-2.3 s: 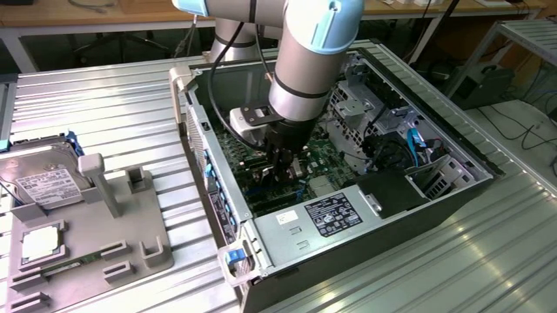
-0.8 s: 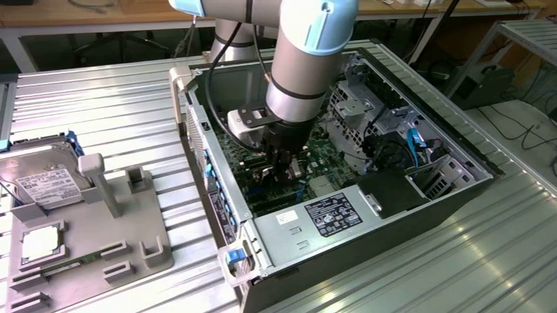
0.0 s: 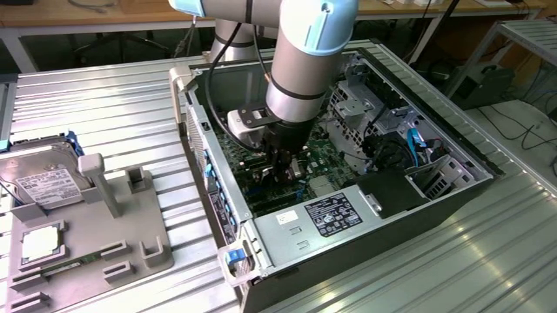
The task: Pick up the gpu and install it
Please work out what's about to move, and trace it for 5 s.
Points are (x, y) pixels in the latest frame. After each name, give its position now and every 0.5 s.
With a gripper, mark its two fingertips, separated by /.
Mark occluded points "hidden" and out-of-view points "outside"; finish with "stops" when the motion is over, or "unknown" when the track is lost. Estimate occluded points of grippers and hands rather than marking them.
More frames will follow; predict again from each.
gripper: (269, 173)/(273, 181) (269, 173)/(273, 181) (269, 169)/(275, 181) (271, 164)/(277, 175) (272, 158)/(278, 170) (275, 153)/(279, 161) (277, 157)/(277, 157) (277, 157)/(277, 157) (277, 157)/(277, 157) (277, 157)/(277, 157) (269, 159)/(269, 159)

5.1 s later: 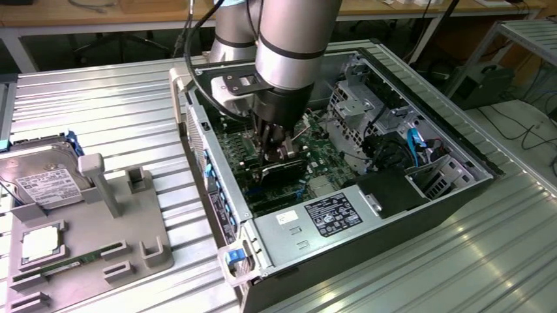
gripper: (268, 159)/(268, 160) (262, 161)/(262, 161) (260, 162)/(260, 162) (259, 162)/(259, 162) (258, 162)/(258, 162) (257, 162)/(257, 163) (256, 161)/(256, 161) stops

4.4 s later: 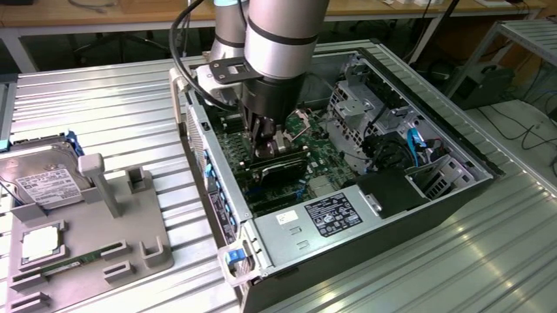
gripper: (256, 157)/(256, 158) (254, 158)/(254, 158) (249, 159)/(249, 159) (244, 160)/(244, 160) (245, 159)/(245, 159) (242, 157)/(242, 158) (239, 158)/(239, 159) (240, 159)/(240, 159) (238, 160)/(238, 160) (236, 162)/(236, 162) (234, 163)/(234, 164)

